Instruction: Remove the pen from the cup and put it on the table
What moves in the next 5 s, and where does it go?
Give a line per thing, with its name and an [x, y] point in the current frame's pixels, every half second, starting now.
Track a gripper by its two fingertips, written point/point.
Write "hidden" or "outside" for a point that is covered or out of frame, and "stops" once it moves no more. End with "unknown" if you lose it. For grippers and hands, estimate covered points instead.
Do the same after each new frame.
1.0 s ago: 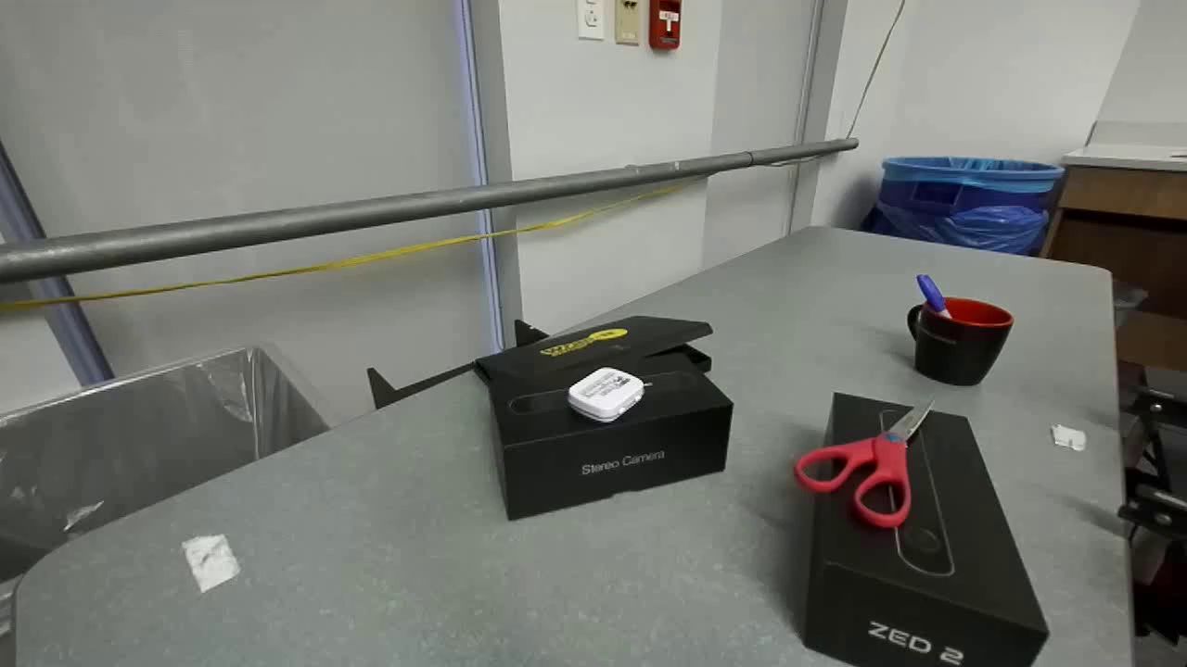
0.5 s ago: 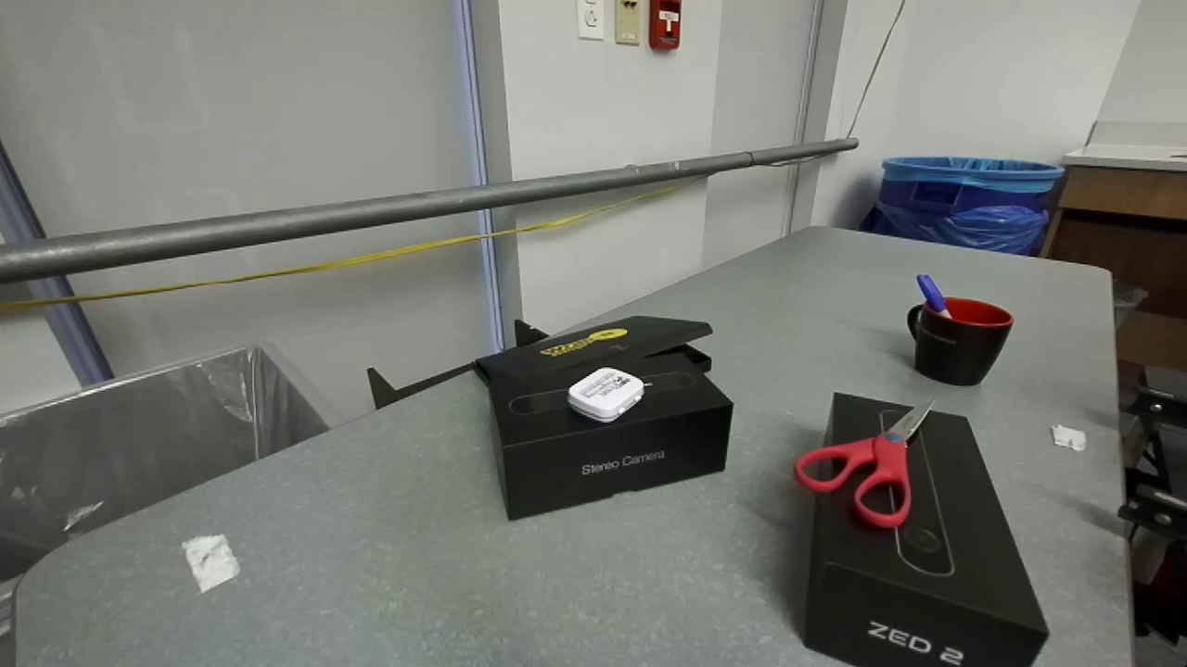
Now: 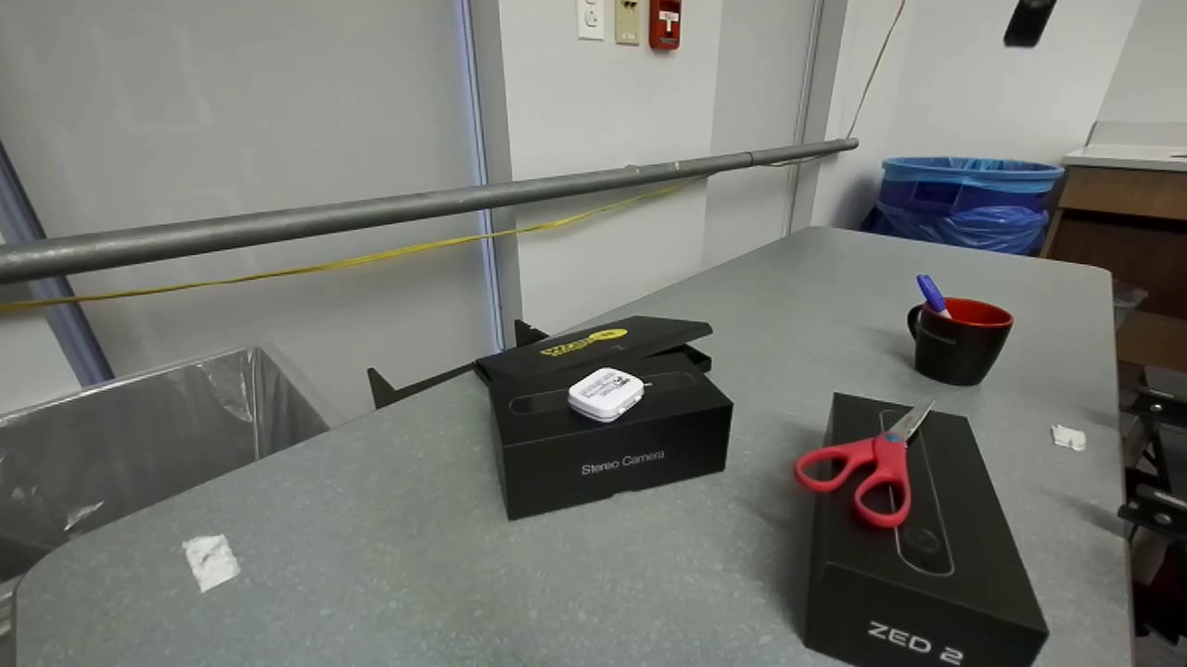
blue-capped marker pen: [950, 322] [950, 322] [950, 322] [950, 322] [950, 322] [950, 322] [953, 322] [958, 300] [959, 204] [877, 277] [844, 334]
gripper: [1021, 41]/[1021, 40] [978, 167]/[979, 186] [975, 169]/[976, 187] [962, 217]/[956, 241] [934, 253]/[917, 280] [923, 268]/[907, 290] [920, 283]/[915, 288] [919, 264]/[916, 267] [929, 162]/[924, 163] [845, 236]/[839, 235] [808, 309]/[803, 310]

